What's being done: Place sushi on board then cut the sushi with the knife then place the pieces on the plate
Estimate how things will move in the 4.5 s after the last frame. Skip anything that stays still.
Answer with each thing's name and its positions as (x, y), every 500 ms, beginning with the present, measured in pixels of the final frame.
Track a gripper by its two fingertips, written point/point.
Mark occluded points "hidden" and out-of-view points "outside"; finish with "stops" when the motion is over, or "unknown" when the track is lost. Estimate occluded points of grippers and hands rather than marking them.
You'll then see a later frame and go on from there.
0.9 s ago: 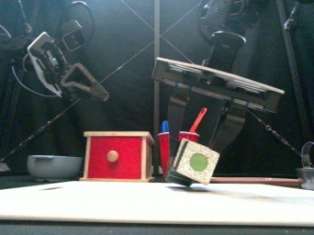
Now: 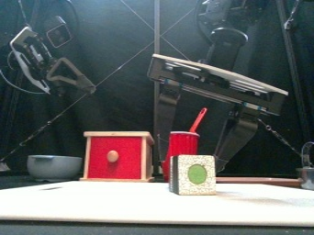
left gripper: (95, 90)/(92, 93) (95, 90)/(92, 93) (95, 92)/(93, 94) (98, 90)/(96, 93) (104, 83)/(102, 86) (106, 87)/(104, 90) (107, 88)/(104, 91) (107, 89)/(104, 92) stops
right gripper: (161, 161)/(216, 171) (159, 107)/(195, 124) (161, 76)/(184, 91) (188, 66)/(201, 81) (195, 60)/(205, 73) (202, 58)/(209, 72) (201, 77)/(207, 91) (198, 96)/(204, 109) (193, 105)/(199, 118) (193, 111)/(198, 125)

